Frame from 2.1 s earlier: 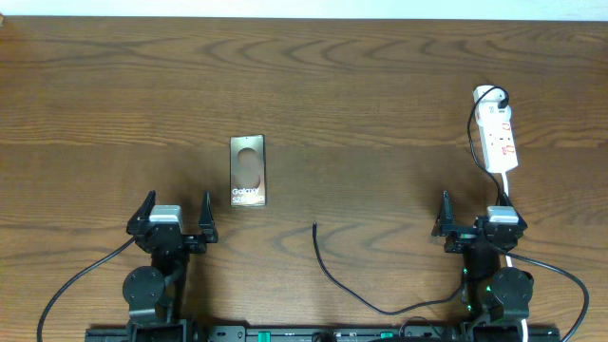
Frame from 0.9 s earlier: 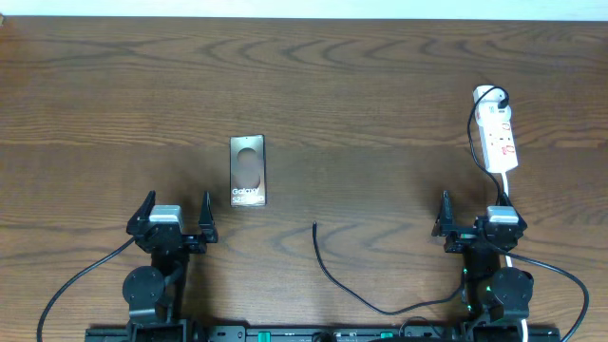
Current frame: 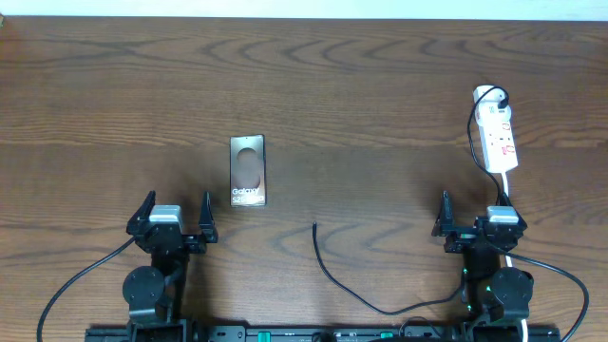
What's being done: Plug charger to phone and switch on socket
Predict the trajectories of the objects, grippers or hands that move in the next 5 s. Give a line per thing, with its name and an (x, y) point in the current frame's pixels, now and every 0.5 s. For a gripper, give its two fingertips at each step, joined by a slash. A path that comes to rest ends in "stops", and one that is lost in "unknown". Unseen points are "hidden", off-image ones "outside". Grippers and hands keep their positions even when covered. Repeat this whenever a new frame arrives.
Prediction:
robot's left gripper: (156, 194)/(206, 196) (156, 194)/(206, 196) (156, 194)/(206, 196) (148, 173)/(200, 175) (153, 142)/(201, 138) (169, 147)/(214, 143) (186, 148)/(229, 142) (211, 156)/(253, 154) (217, 155)/(261, 153) (217, 156)/(261, 155) (225, 170)/(266, 170)

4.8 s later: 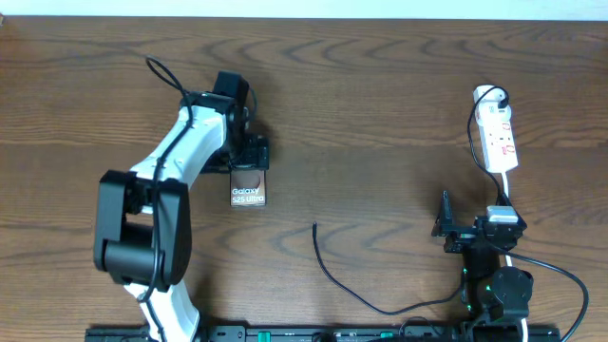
robot's left gripper: (220, 169)/(262, 168) (224, 169)/(266, 170) (224, 167)/(266, 167) (224, 172)/(265, 173) (230, 172)/(271, 173) (229, 176)/(270, 178) (230, 174)/(270, 175) stops

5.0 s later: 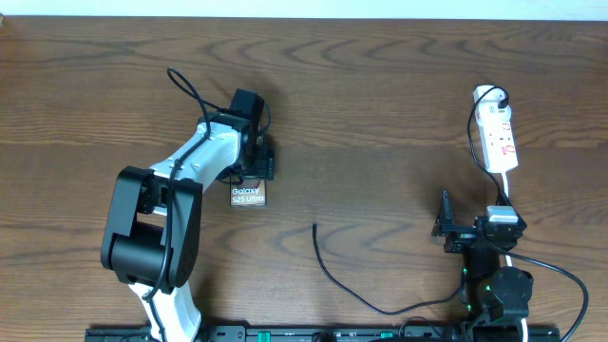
Galaxy smartphone: (248, 170) (248, 170) (248, 170) (248, 170) (248, 169) (247, 163) (244, 151) (238, 132) (234, 111) (238, 102) (239, 97)
robot's left gripper: (232, 174)/(265, 175) (233, 174)/(264, 175) (233, 174)/(264, 175) (233, 174)/(264, 175) (233, 174)/(264, 175) (232, 164)/(264, 166) (233, 156)/(266, 156) (225, 141)/(249, 128) (226, 118)/(239, 95) (238, 114)/(242, 83) (243, 113)/(239, 76)

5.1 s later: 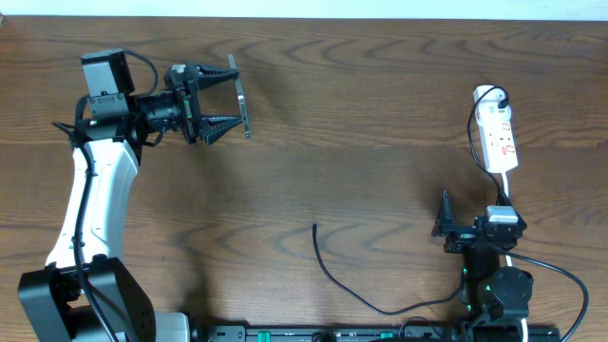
robot's right gripper: (445, 193)/(498, 194) (445, 193)/(498, 194) (445, 193)/(498, 194) (445, 193)/(498, 194) (445, 193)/(498, 194) (445, 193)/(498, 194) (445, 193)/(498, 194) (445, 193)/(498, 194) (445, 193)/(498, 194) (435, 191)/(488, 185) (376, 128)/(408, 111)

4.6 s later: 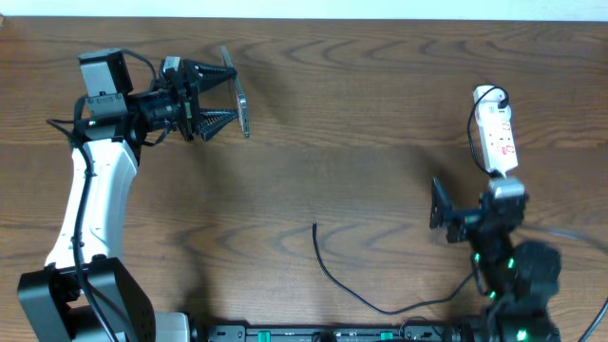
Galaxy smartphone: (236, 91) (235, 91) (234, 90) (231, 97) (225, 113) (216, 128) (219, 133) (223, 132) (237, 132) (250, 136) (254, 137)
robot's left gripper: (237, 107)/(235, 74) (236, 107)/(235, 74) (234, 106)/(234, 73) (239, 110)/(243, 78) (222, 130)/(231, 97) (210, 145)/(220, 112) (217, 147)/(228, 114) (223, 148)/(229, 113) (238, 151)/(246, 116) (248, 154)/(258, 119) (252, 154)/(262, 120)
robot's right gripper: (433, 179)/(487, 170) (361, 123)/(385, 103) (319, 127)/(327, 98) (288, 121)/(307, 108) (285, 120)/(306, 107) (266, 132)/(288, 117) (246, 134)/(274, 128) (243, 139)/(273, 134) (240, 148)/(269, 144) (247, 145)/(266, 143) (253, 146)/(264, 144)

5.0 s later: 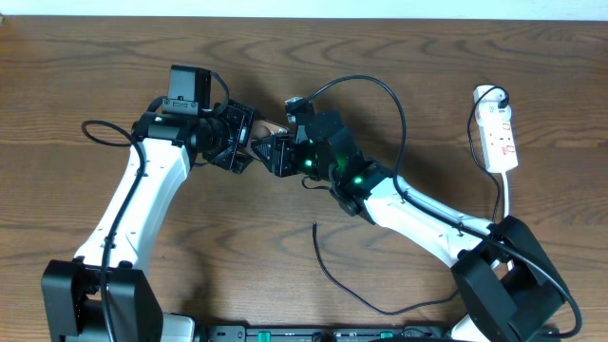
Galaxy smartphone: (254, 137) (256, 137) (259, 137) (281, 121) (292, 91) (288, 81) (278, 87) (268, 93) (267, 96) stops
robot's left gripper: (252, 154)/(262, 120) (256, 155)/(266, 121) (254, 158)/(267, 117) (244, 145)/(255, 102) (234, 113)/(242, 72) (251, 98)/(253, 62) (252, 78)/(249, 43) (255, 79)/(252, 43) (260, 78)/(259, 47) stops
robot's right gripper: (253, 146)/(264, 144) (260, 144)/(262, 144) (262, 143)/(262, 143) (284, 125)/(284, 125) (294, 90)/(294, 91) (293, 86)/(293, 86) (282, 91)/(282, 92) (271, 97)/(271, 98) (268, 99)/(268, 100) stops

